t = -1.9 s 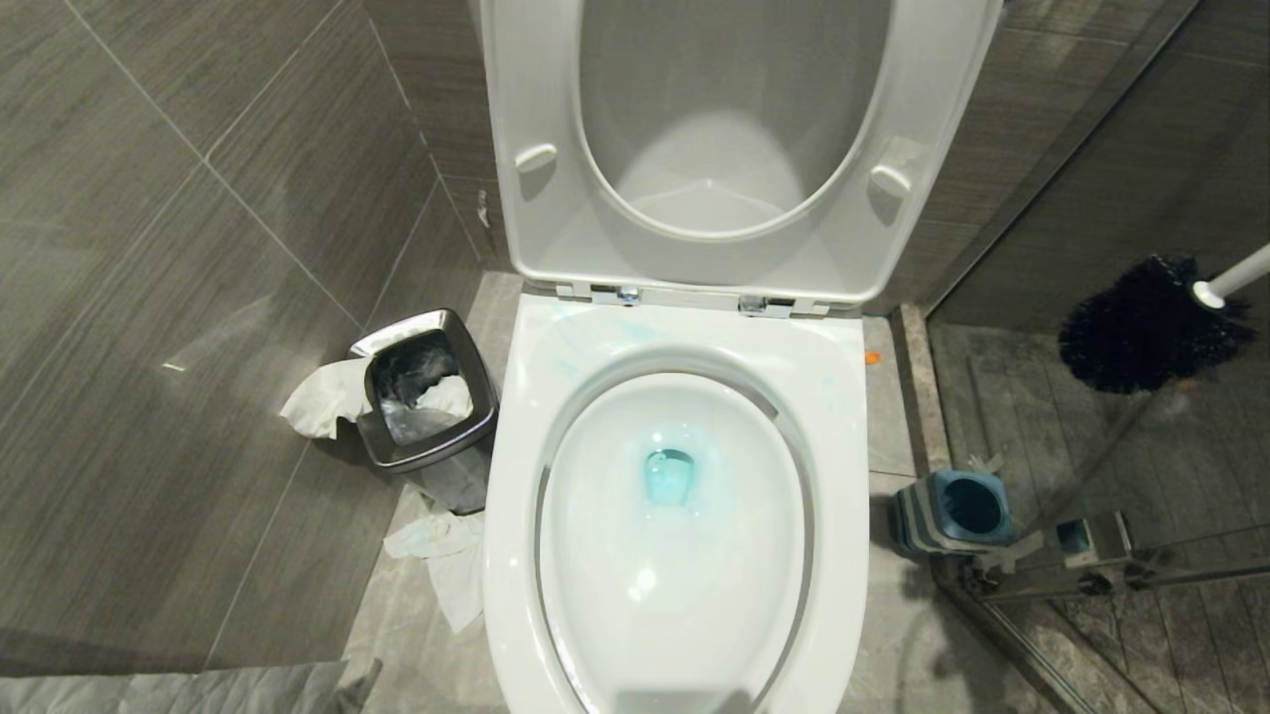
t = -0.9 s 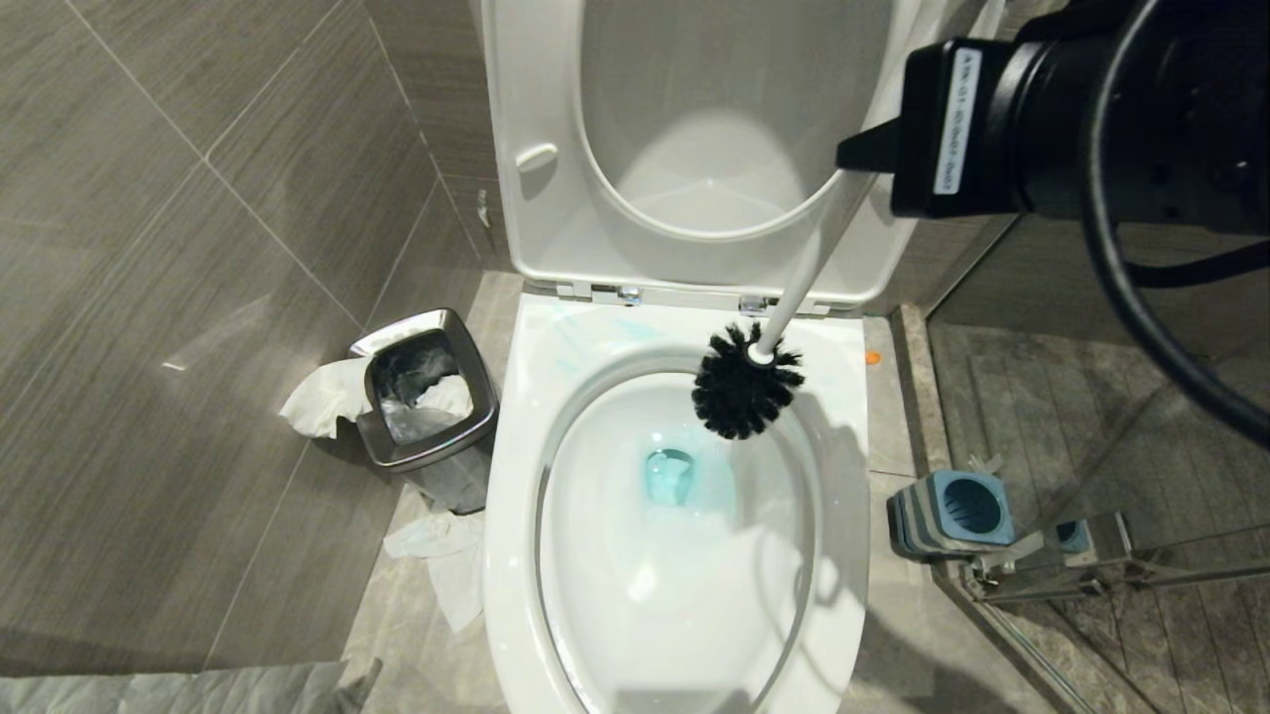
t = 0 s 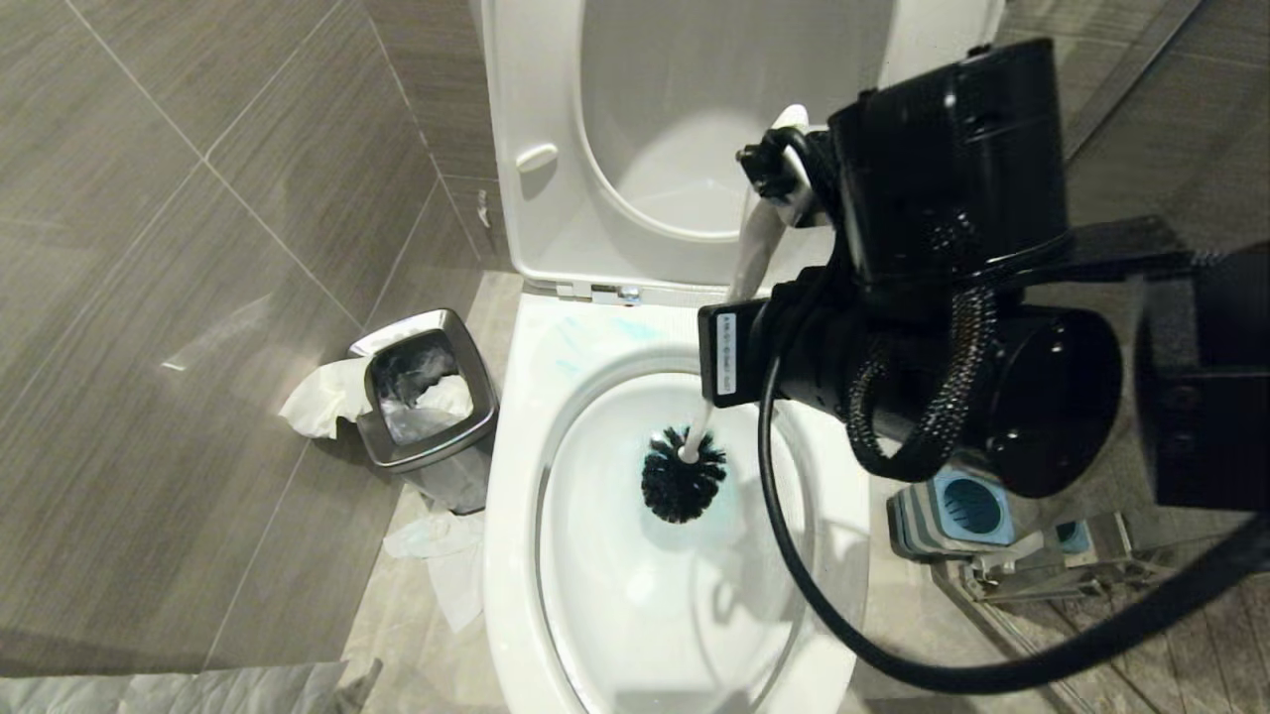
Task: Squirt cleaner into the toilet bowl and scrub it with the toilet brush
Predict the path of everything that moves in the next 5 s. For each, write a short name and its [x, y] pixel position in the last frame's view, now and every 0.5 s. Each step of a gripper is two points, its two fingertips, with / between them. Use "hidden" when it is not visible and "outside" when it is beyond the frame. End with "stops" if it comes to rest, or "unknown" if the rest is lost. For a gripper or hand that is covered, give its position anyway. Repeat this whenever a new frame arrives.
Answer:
toilet brush with white handle and black bristles: [726, 327] [698, 351] [707, 354] [719, 348] [732, 341] [729, 351] [721, 368] [698, 408] [713, 376] [746, 326] [765, 306]
robot's right gripper: [706, 330]/[723, 328] [678, 351]/[693, 349] [683, 374]/[697, 371] [669, 403]/[682, 400] [711, 343]/[727, 339] [747, 321]/[764, 318] [701, 365]/[716, 361] [675, 415]/[689, 411] [688, 377]/[704, 373] [725, 335]/[744, 332] [742, 323]/[761, 319]

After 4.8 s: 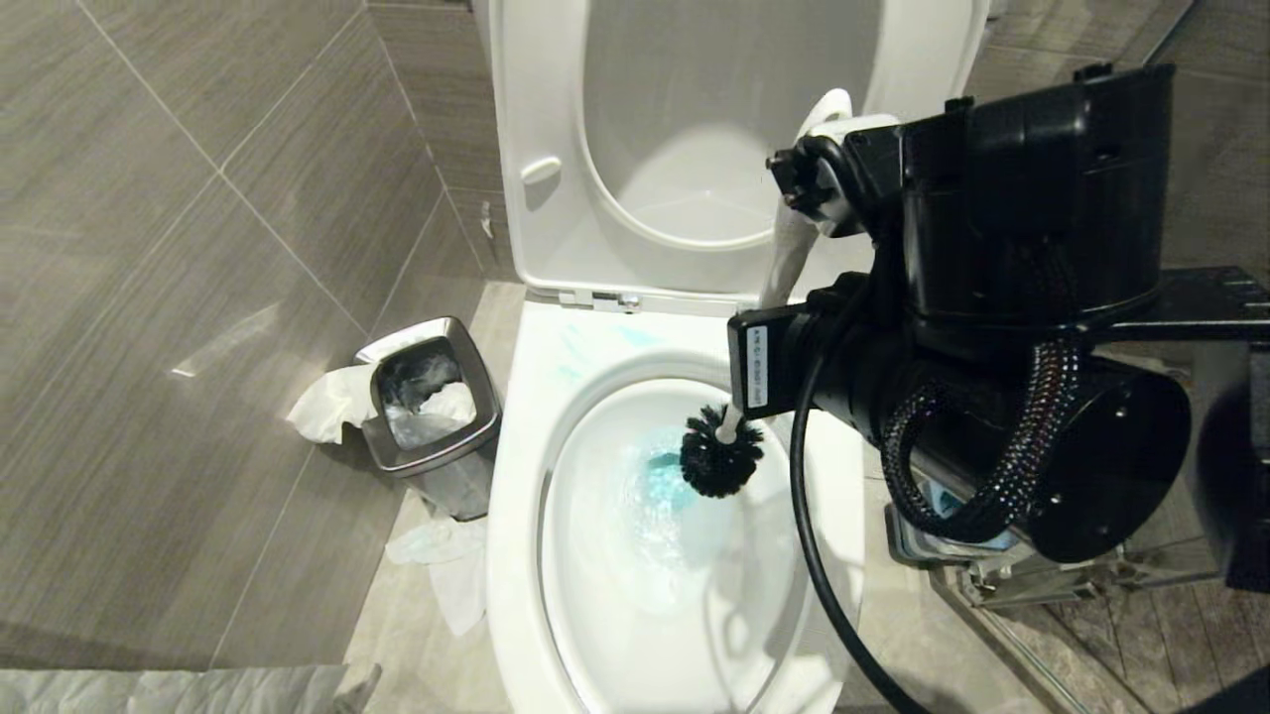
toilet brush with white handle and black bristles: [766, 303] [764, 311] [764, 323] [727, 342] [712, 351] [698, 369] [661, 386] [618, 402] [600, 446] [618, 501] [691, 477]
robot's right gripper: [740, 322]/[758, 318] [741, 326]/[760, 323] [742, 336]/[759, 332] [710, 344]/[726, 341] [699, 344]/[713, 343] [685, 355]/[697, 354] [663, 359]/[675, 357] [610, 390]/[622, 388] [564, 441]/[577, 437] [595, 502]/[609, 497] [685, 487]/[700, 484]

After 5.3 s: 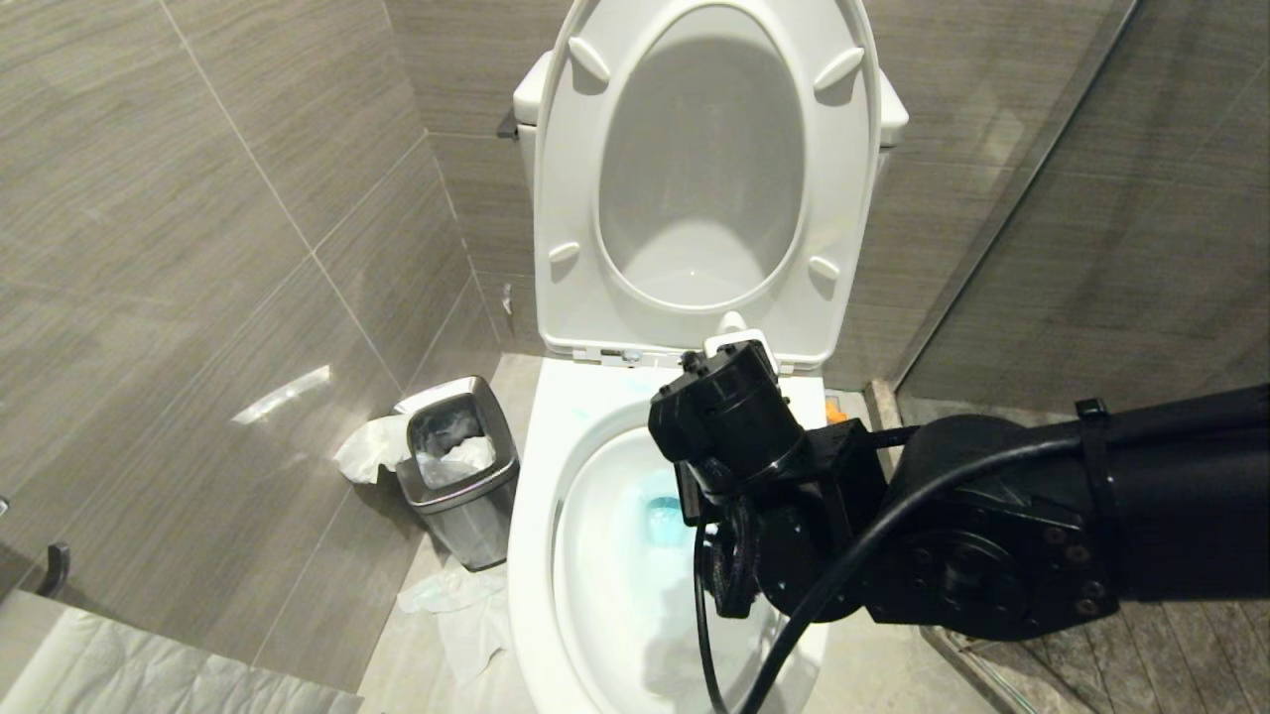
toilet brush with white handle and black bristles: [732, 452] [693, 436] [654, 420] [618, 418] [602, 473] [651, 527] [732, 474] [721, 426] [669, 419] [623, 440] [629, 493]
robot's right gripper: [716, 456]/[731, 454] [703, 413]/[716, 413] [655, 379]/[667, 378] [608, 406]/[621, 404] [584, 466]/[597, 463] [631, 516]/[646, 512] [712, 470]/[727, 468] [707, 417]/[720, 417] [660, 405]/[673, 405] [601, 432]/[614, 432] [592, 487]/[607, 484]

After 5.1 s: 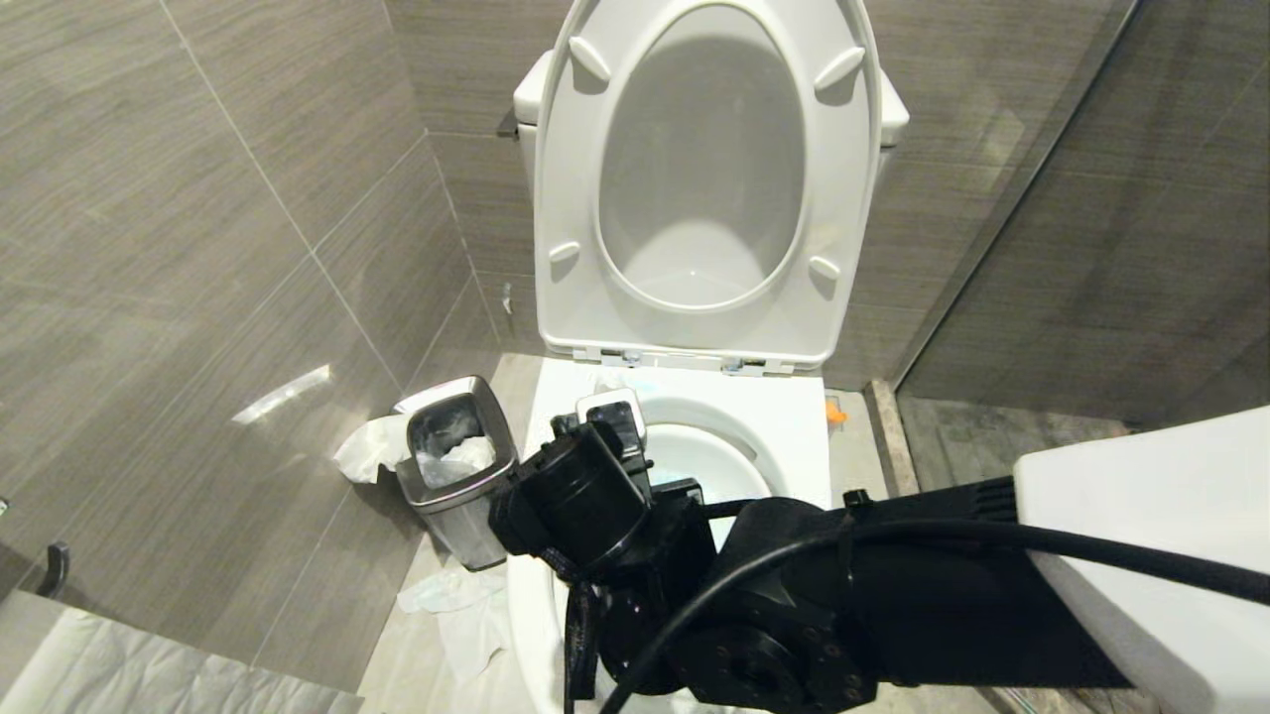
toilet brush with white handle and black bristles: [633, 506] [683, 459] [723, 417] [700, 404] [684, 409] [679, 419] [681, 409] [685, 407] [692, 421] [687, 429] [658, 425]
robot's right gripper: [607, 496]/[622, 493] [683, 463]/[697, 461] [708, 402]/[723, 402] [688, 376]/[701, 377] [669, 401]/[681, 401] [671, 397]/[683, 397] [677, 359]/[691, 360] [664, 404]/[676, 404] [663, 413]/[675, 413] [687, 432]/[701, 430] [643, 421]/[657, 417]

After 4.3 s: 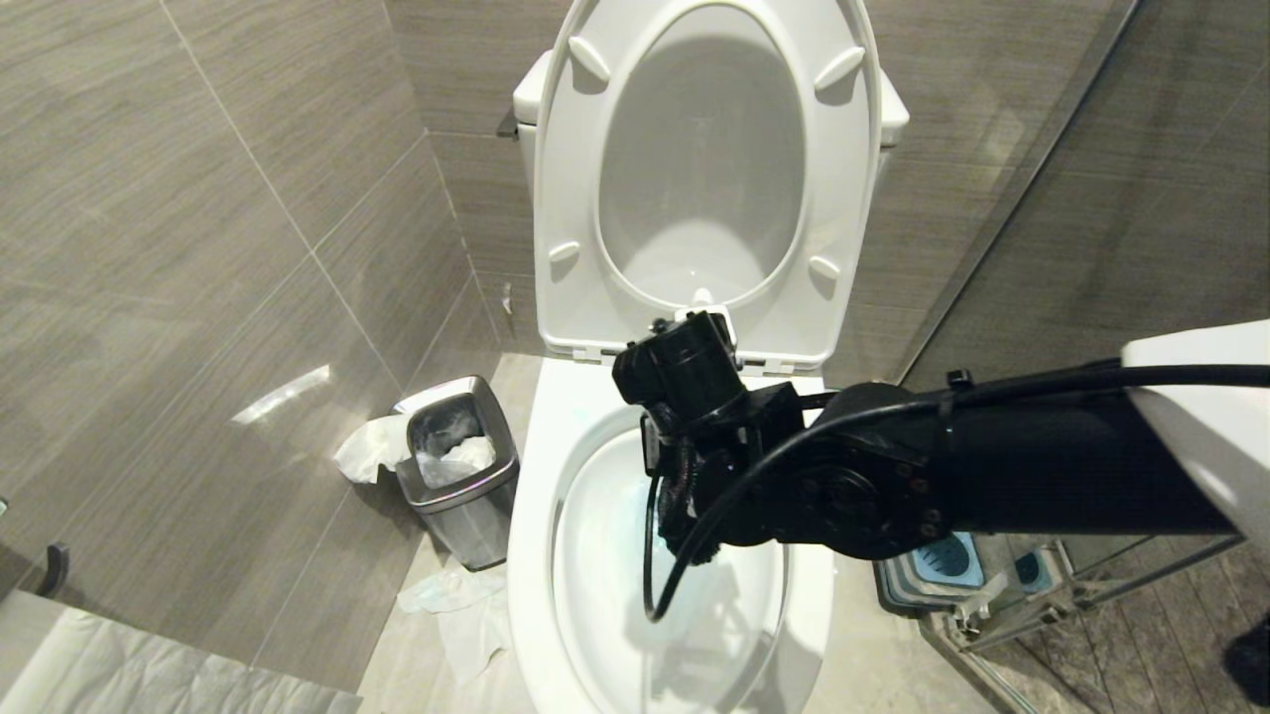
toilet brush with white handle and black bristles: [696, 430] [668, 426] [639, 422] [644, 418] [672, 415] [701, 411] [711, 443] [685, 485] [642, 477] [632, 443] [633, 425]
robot's right gripper: [683, 421]/[697, 420] [661, 427]/[675, 424] [617, 421]/[630, 416] [596, 405]/[608, 401] [639, 383]/[651, 380] [686, 397]/[698, 393] [692, 440]/[705, 436] [658, 485]/[671, 480] [606, 472]/[619, 467] [581, 416]/[593, 412] [631, 399]/[642, 395]

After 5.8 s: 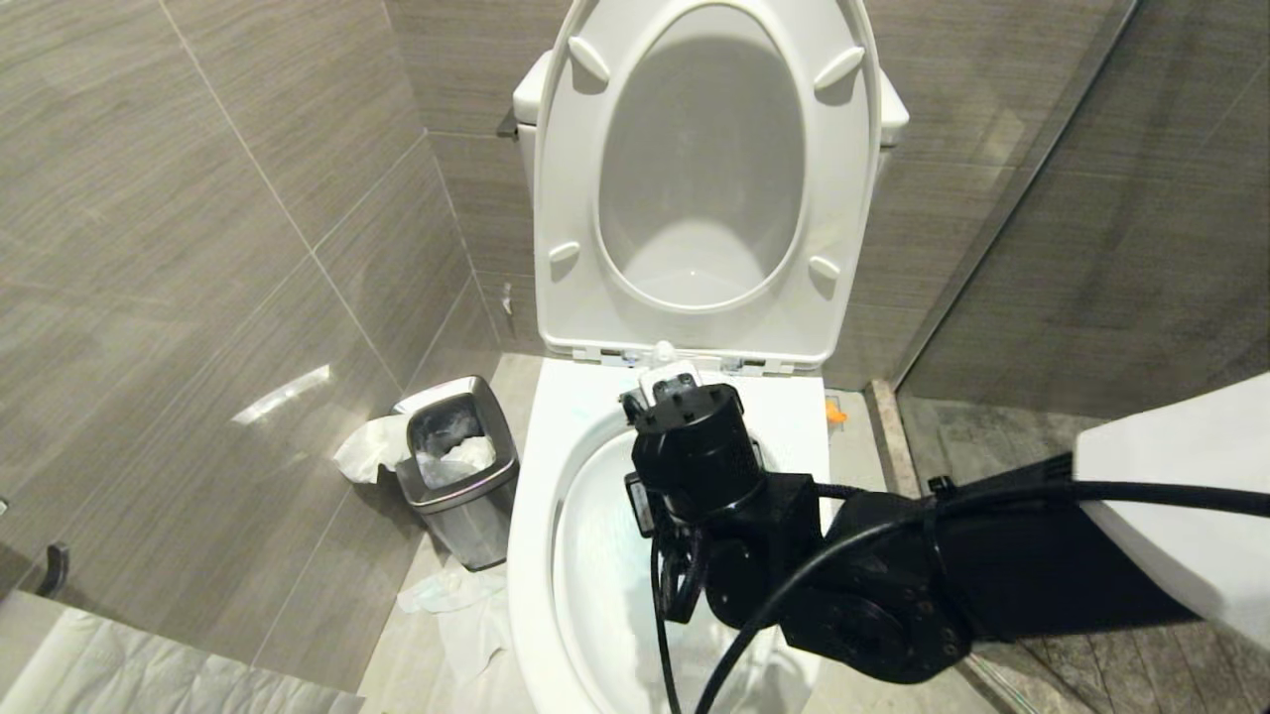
toilet brush with white handle and black bristles: [681, 466] [645, 484] [637, 467] [644, 433] [650, 399] [664, 379] [660, 387] [653, 399] [660, 395] [666, 391] [665, 408]
robot's right gripper: [660, 455]/[673, 451] [615, 489]/[630, 483] [588, 459]/[602, 455] [611, 407]/[624, 404] [644, 388]/[657, 384] [660, 370]/[673, 366] [645, 377]/[658, 373] [638, 408]/[650, 405] [635, 442]/[647, 439] [648, 390]/[662, 388] [651, 396]/[664, 394]

